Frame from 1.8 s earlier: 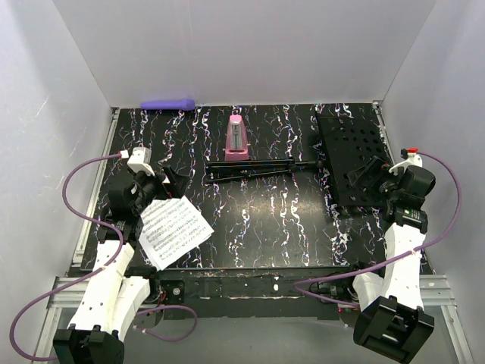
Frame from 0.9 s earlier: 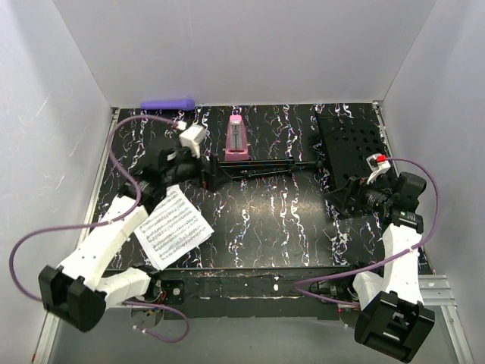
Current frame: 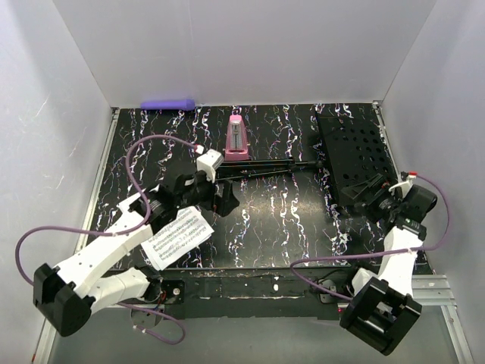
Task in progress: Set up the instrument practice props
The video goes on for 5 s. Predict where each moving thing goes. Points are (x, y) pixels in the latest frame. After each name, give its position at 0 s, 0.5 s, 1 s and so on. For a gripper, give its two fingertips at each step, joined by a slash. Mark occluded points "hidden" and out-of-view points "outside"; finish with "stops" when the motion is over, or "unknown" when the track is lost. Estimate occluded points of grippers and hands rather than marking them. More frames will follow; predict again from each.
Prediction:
black music stand: (327, 162) (327, 162) (327, 162) (327, 162) (327, 162) (328, 162) (333, 163) (339, 167) (337, 162) (335, 157) (335, 157)
robot's left gripper: (217, 189)/(239, 202) (208, 202)/(230, 210) (205, 203)/(228, 210) (206, 204)/(228, 210) (205, 204)/(227, 210) (205, 205)/(228, 210) (205, 204)/(228, 210) (211, 195)/(233, 207) (247, 170)/(262, 188) (258, 178)/(268, 189) (258, 191)/(263, 197)
robot's right gripper: (343, 189)/(355, 203) (345, 197)/(350, 213) (346, 196)/(349, 217) (345, 199)/(346, 221) (351, 187)/(350, 204) (353, 186)/(353, 191) (359, 178)/(359, 180) (365, 175)/(365, 178) (362, 163)/(363, 165) (357, 166)/(359, 168) (357, 166)/(359, 168)

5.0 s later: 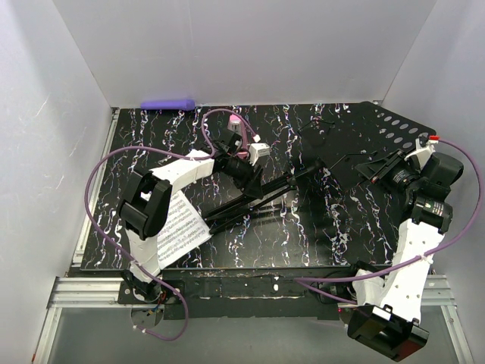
black music stand: (335, 157) (335, 156) (347, 103) (322, 98) (296, 103) (277, 105) (262, 103) (256, 103) stops
robot's left gripper: (258, 192)/(262, 197) (259, 192)/(261, 194) (261, 168)/(263, 170) (263, 172)/(265, 174) (253, 186)/(255, 189) (248, 187)/(250, 189) stops
robot's right gripper: (357, 166)/(359, 168) (358, 166)/(360, 167) (372, 131)/(376, 130) (352, 140)/(355, 137) (334, 160)/(335, 158) (324, 172)/(327, 160) (323, 183)/(329, 157) (324, 194)/(335, 165) (312, 204)/(320, 185) (287, 199)/(292, 181) (262, 187)/(264, 171)

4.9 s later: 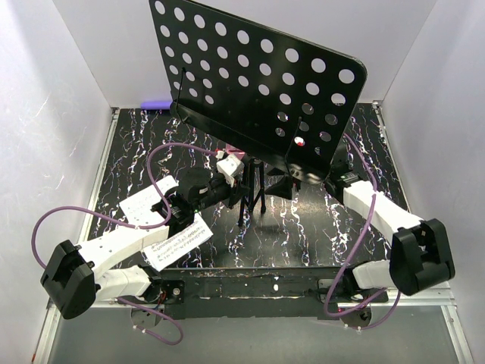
black music stand: (256, 103) (255, 102) (275, 101) (310, 102) (313, 103) (326, 99) (335, 95) stops
robot's left gripper: (246, 185)/(249, 188) (248, 185)/(250, 188) (250, 187)/(252, 190) (260, 192)/(261, 195) (260, 200)/(262, 202) (263, 201)/(265, 203) (264, 206)/(267, 208) (262, 206)/(267, 208) (243, 196)/(260, 204) (241, 207)/(258, 217) (242, 221)/(253, 227)
robot's right gripper: (264, 191)/(267, 174) (256, 182)/(256, 179) (273, 181)/(273, 180) (296, 190)/(297, 189) (306, 194)/(307, 193) (318, 195)/(319, 193) (328, 200)/(329, 199) (327, 203)/(329, 199) (323, 197)/(330, 187) (317, 195)/(326, 187) (320, 202)/(329, 194)

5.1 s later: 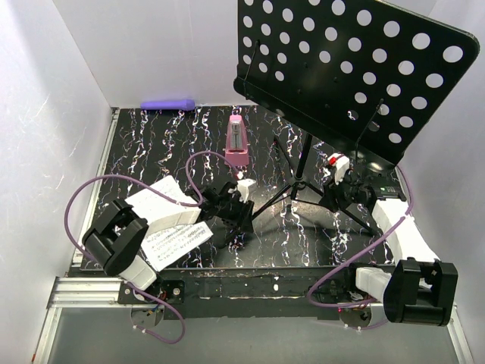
black music stand: (337, 96) (346, 84) (353, 80) stops
robot's left gripper: (246, 228)/(253, 231) (269, 233)/(272, 235) (286, 232)/(293, 236) (275, 208)/(293, 221) (256, 212)/(270, 220) (253, 218)/(268, 226) (251, 219)/(267, 226) (250, 220)/(265, 226) (248, 218)/(263, 225) (241, 220)/(257, 228) (239, 222)/(255, 230)
robot's right gripper: (319, 203)/(327, 195) (327, 186)/(335, 179) (336, 177)/(350, 167) (334, 187)/(351, 176) (321, 179)/(334, 177) (315, 175)/(325, 174) (318, 171)/(323, 172) (320, 170)/(321, 173) (321, 168)/(329, 176) (319, 185)/(333, 177) (317, 174)/(328, 170)

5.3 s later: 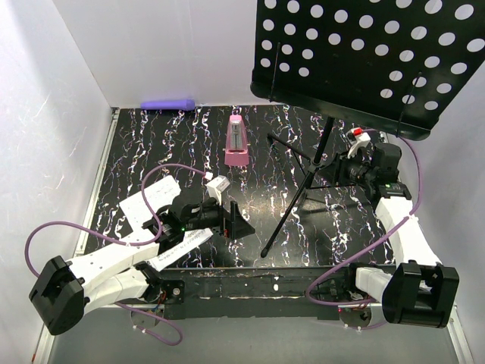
robot's right gripper: (319, 171)/(325, 169) (321, 170)/(324, 171) (322, 164)/(323, 177) (325, 178)/(339, 169) (313, 183)/(327, 166) (317, 173)/(328, 163) (318, 171)/(327, 165) (323, 178)/(324, 179) (322, 177)/(326, 177) (326, 178)/(341, 172) (324, 172)/(336, 170)

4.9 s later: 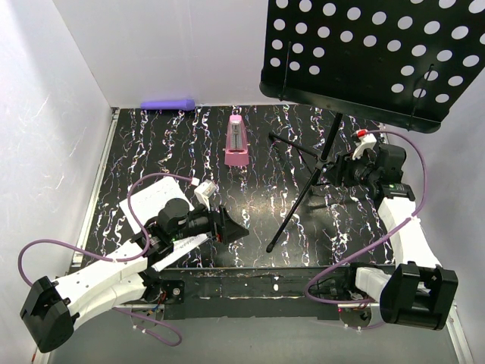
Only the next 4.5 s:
robot's left gripper: (234, 223)/(249, 231) (234, 223)/(249, 231) (234, 223)/(249, 231) (234, 224)/(249, 231) (233, 224)/(248, 232) (230, 221)/(244, 230) (225, 222)/(240, 231) stops
robot's right gripper: (324, 173)/(336, 170) (325, 169)/(333, 167) (325, 167)/(330, 168) (326, 163)/(328, 169) (330, 161)/(336, 173) (330, 185)/(347, 175) (326, 190)/(341, 172) (324, 178)/(339, 166) (323, 172)/(333, 165) (327, 167)/(327, 166)

